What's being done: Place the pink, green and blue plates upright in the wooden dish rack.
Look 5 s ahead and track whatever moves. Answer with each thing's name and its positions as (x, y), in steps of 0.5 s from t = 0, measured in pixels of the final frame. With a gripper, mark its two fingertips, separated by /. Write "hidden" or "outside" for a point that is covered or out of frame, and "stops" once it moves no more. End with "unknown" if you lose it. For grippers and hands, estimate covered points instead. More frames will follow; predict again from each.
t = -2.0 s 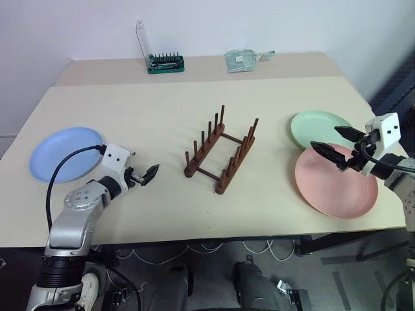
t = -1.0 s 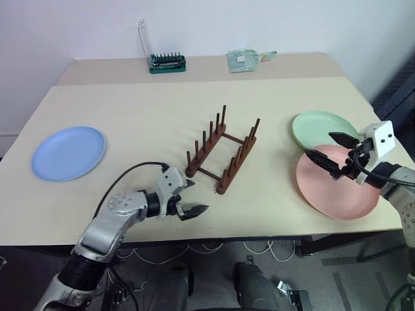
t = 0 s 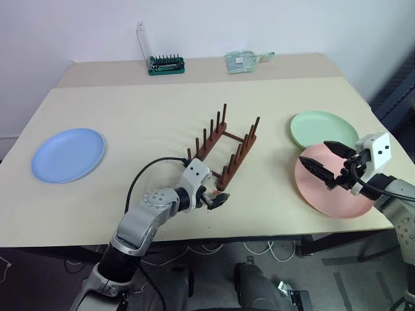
wooden dish rack: (222, 152) (223, 146) (215, 150) (241, 162) (240, 157) (242, 157) (241, 157) (239, 144) (237, 136) (240, 135) (241, 135)
pink plate: (337, 181) (337, 181) (337, 181) (337, 181) (337, 181) (337, 181) (337, 181) (344, 182) (345, 183) (350, 184) (352, 185)
left gripper: (211, 174)/(230, 194) (211, 174)/(217, 180) (191, 176)/(198, 184) (206, 180)/(209, 190) (204, 167)/(208, 188) (177, 165)/(179, 168) (207, 191)/(207, 196) (209, 167)/(211, 171) (203, 160)/(206, 163) (217, 162)/(220, 166) (237, 172)/(239, 178)
right gripper: (299, 157)/(324, 142) (294, 158)/(317, 142) (289, 161)/(312, 146) (290, 170)/(314, 155) (294, 172)/(317, 157) (281, 188)/(284, 185) (266, 184)/(268, 181) (269, 169)/(272, 167) (263, 160)/(266, 157) (296, 190)/(312, 172) (308, 202)/(332, 183)

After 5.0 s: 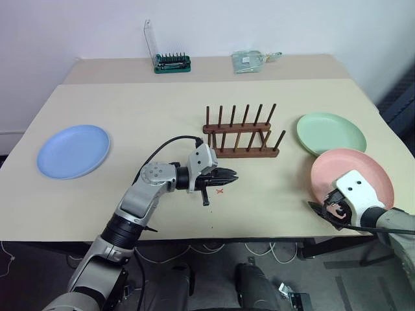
wooden dish rack: (241, 135) (241, 135) (241, 135) (241, 135) (237, 135) (237, 135) (237, 135) (236, 135) stops
pink plate: (352, 185) (353, 178) (348, 60) (292, 73) (279, 65) (271, 86) (274, 99) (273, 109) (268, 110) stops
green plate: (331, 135) (331, 133) (329, 133) (331, 134) (325, 132) (325, 132) (325, 132) (323, 131) (320, 130) (320, 130) (355, 101)
blue plate: (73, 152) (73, 152) (73, 152) (73, 152) (67, 154) (67, 154) (67, 154) (66, 155) (63, 158) stops
left gripper: (237, 172)/(239, 178) (238, 173)/(240, 178) (239, 165)/(241, 170) (216, 148)/(218, 152) (215, 150)/(217, 154) (214, 150)/(216, 154) (213, 152)/(215, 156) (217, 155)/(219, 159) (225, 162)/(228, 167) (227, 162)/(230, 167) (223, 159)/(226, 163)
right gripper: (308, 202)/(332, 183) (324, 195)/(329, 190) (327, 101)/(342, 95) (295, 74)/(300, 73) (287, 63)/(291, 62) (276, 76)/(281, 75) (284, 85)/(288, 84) (296, 107)/(305, 100) (317, 155)/(338, 133) (311, 155)/(320, 144) (331, 132)/(337, 124)

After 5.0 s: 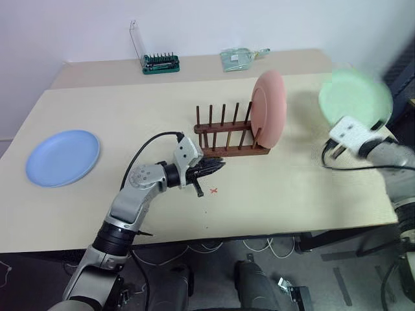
green plate: (355, 101) (317, 61) (245, 58) (236, 78) (241, 92) (241, 109) (241, 113) stops
blue plate: (63, 158) (64, 157) (66, 155) (65, 155) (65, 155) (65, 155) (65, 155) (60, 157) (65, 154) (68, 155) (113, 119)
left gripper: (223, 159)/(226, 163) (204, 149)/(207, 152) (188, 143)/(191, 147) (186, 148)/(189, 151) (187, 150)/(190, 154) (187, 149)/(191, 153) (184, 145)/(189, 150) (93, 107)/(124, 110) (39, 157)/(43, 163) (36, 171)/(41, 175) (72, 124)/(77, 127)
right gripper: (331, 132)/(337, 124) (299, 90)/(305, 87) (242, 75)/(247, 73) (234, 86)/(239, 84) (237, 95)/(243, 95) (233, 103)/(238, 102) (228, 101)/(249, 78) (196, 127)/(207, 90) (191, 130)/(197, 95) (195, 128)/(202, 93) (195, 127)/(199, 96)

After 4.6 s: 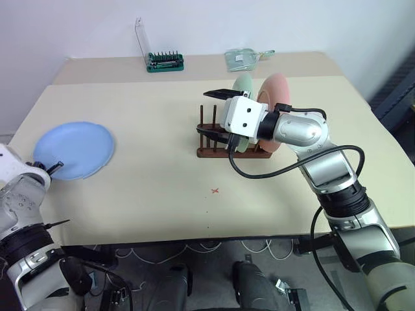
blue plate: (73, 150) (123, 111) (172, 73) (183, 67) (181, 64) (183, 56) (189, 85) (194, 91) (199, 96) (203, 103) (203, 111)
left gripper: (38, 162)/(42, 166) (81, 115)/(85, 117) (124, 68)/(128, 67) (101, 56)/(110, 47) (50, 68)/(72, 51) (120, 130)/(144, 139) (130, 138)/(153, 148) (133, 138)/(155, 148) (136, 138)/(158, 148) (139, 139)/(161, 151) (143, 143)/(164, 155)
right gripper: (196, 128)/(203, 94) (194, 127)/(198, 97) (193, 125)/(194, 100) (191, 116)/(190, 112) (185, 109)/(186, 104) (173, 86)/(184, 81) (180, 89)/(187, 87) (185, 91)/(192, 89) (190, 92)/(196, 91) (191, 90)/(202, 90) (184, 86)/(209, 86)

